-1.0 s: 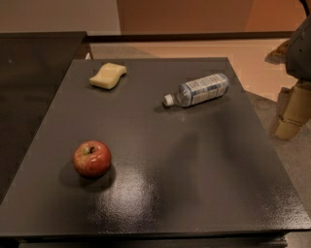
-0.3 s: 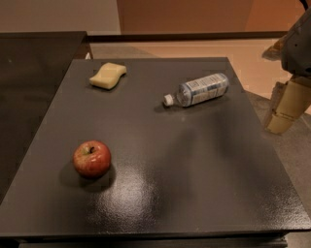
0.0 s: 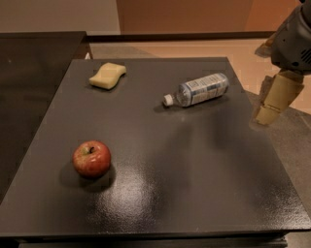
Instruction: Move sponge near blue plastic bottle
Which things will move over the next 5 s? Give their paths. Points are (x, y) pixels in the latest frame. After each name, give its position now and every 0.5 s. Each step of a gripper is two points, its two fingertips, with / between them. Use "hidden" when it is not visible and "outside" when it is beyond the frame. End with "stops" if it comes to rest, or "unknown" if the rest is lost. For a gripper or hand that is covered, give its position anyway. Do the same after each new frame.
robot gripper: (256, 127)/(256, 52) (229, 110)/(234, 46) (204, 95)/(214, 40) (181, 85)/(193, 37) (157, 79)/(172, 37) (139, 79)/(154, 41) (126, 83)/(142, 47) (115, 84)/(132, 51) (107, 87)/(124, 55) (103, 91)/(120, 60) (102, 92)/(117, 62)

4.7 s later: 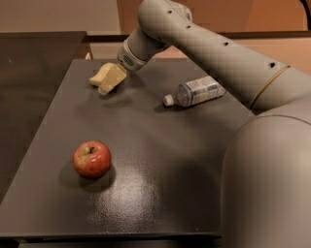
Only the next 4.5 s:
yellow sponge: (108, 76) (108, 76) (108, 76) (113, 72) (118, 68) (125, 65) (136, 68) (148, 73) (156, 77) (158, 80)
robot gripper: (102, 93)/(118, 61) (102, 92)/(116, 62) (101, 92)/(114, 63) (109, 86)/(118, 62) (117, 80)/(123, 62) (126, 76)/(130, 61) (138, 79)/(141, 63) (149, 84)/(153, 69) (156, 87)/(160, 72) (158, 90)/(163, 73)

